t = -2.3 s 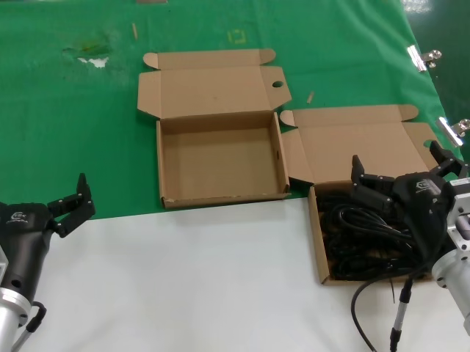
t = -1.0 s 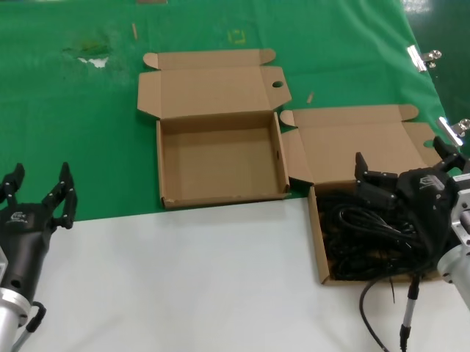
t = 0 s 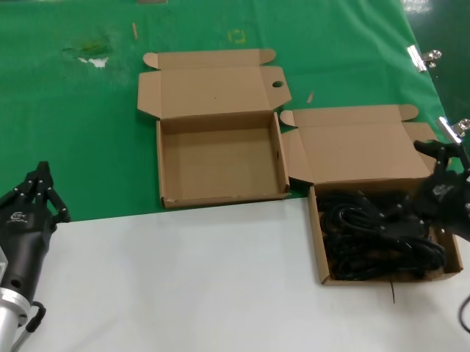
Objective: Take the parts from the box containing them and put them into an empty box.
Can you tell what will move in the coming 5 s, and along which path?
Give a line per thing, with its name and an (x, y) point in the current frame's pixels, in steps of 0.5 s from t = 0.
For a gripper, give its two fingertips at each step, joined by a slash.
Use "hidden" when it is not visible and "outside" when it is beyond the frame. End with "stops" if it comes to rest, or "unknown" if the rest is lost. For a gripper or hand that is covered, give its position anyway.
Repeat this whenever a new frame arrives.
bundled black power cord: (391, 235) (391, 235) (391, 235) (391, 235) (391, 235) (392, 232) (393, 222) (387, 187) (347, 164) (288, 160) (228, 155)
robot's right gripper: (364, 203)/(415, 148) (403, 271)/(433, 203) (421, 278)/(444, 210) (423, 265)/(447, 201) (413, 260)/(431, 207) (414, 248)/(425, 215) (419, 231)/(423, 219) (415, 195)/(417, 189) (374, 137)/(377, 130) (296, 129)/(297, 122) (249, 155)/(250, 148)

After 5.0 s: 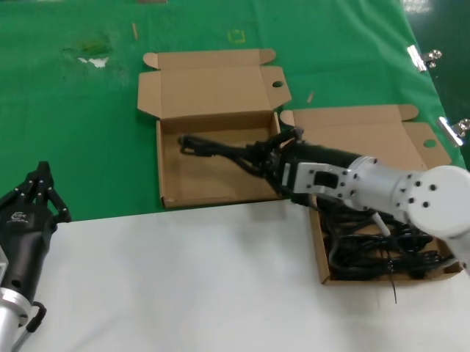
robot's left gripper: (41, 163)/(46, 163) (41, 163)/(46, 163) (41, 163)/(46, 163) (41, 163)/(46, 163) (41, 163)/(46, 163) (41, 163)/(46, 163) (40, 163)/(46, 163) (36, 163)/(50, 163) (25, 165)/(60, 165) (7, 170)/(74, 170) outside/(81, 174)
robot's right gripper: (249, 155)/(250, 148) (241, 157)/(242, 150) (244, 152)/(246, 145) (246, 158)/(249, 144) (264, 149)/(278, 112) (301, 142)/(330, 87) (320, 140)/(359, 79) (316, 141)/(358, 80) (307, 140)/(357, 85) (307, 139)/(367, 93) (317, 141)/(385, 105)

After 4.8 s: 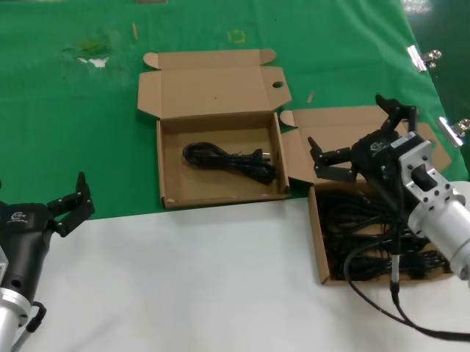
robot's right gripper: (312, 140)/(377, 99) (328, 143)/(399, 116) (350, 152)/(425, 138) stops

